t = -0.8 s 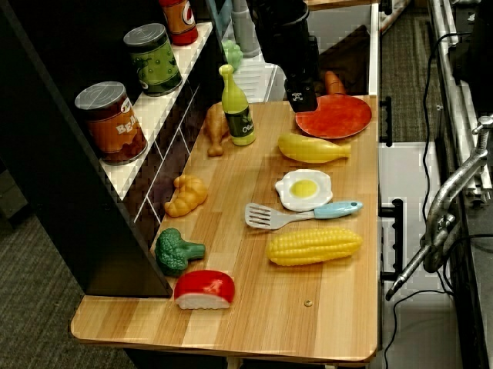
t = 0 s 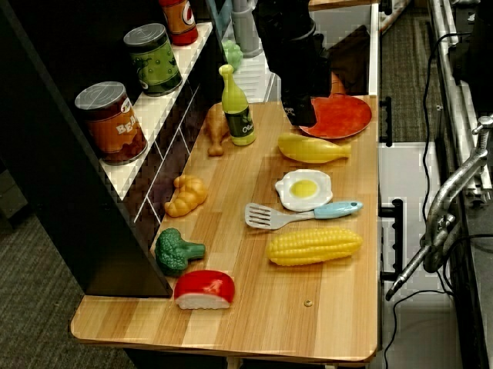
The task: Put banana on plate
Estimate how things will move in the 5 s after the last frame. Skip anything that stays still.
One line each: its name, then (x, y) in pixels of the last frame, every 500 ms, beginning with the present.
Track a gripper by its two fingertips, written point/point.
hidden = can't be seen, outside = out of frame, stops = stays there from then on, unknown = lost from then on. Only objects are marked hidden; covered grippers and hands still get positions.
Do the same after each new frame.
yellow toy banana: (313, 149) (313, 149) (313, 149) (313, 149) (313, 149) (314, 147) (315, 146) (318, 122) (337, 102) (355, 86) (350, 83)
black robot gripper: (307, 125)/(322, 95) (298, 135)/(321, 104) (303, 142)/(323, 111) (308, 149)/(325, 118) (314, 156)/(329, 125) (323, 162)/(334, 134) (331, 168)/(340, 143) (332, 145)/(342, 119) (350, 125)/(361, 99) (366, 108)/(377, 84) (361, 104)/(373, 79)

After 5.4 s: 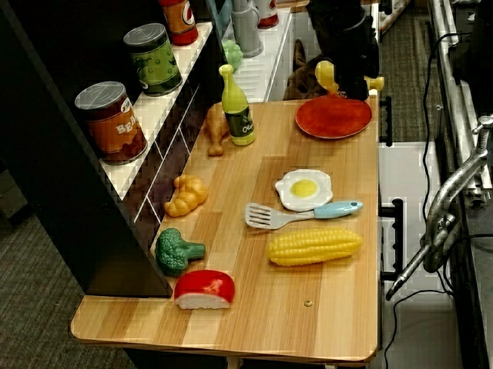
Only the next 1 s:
yellow toy banana: (347, 81) (342, 94) (334, 111)
black robot gripper: (357, 100)/(369, 76) (355, 111)/(367, 86) (359, 120)/(373, 91)

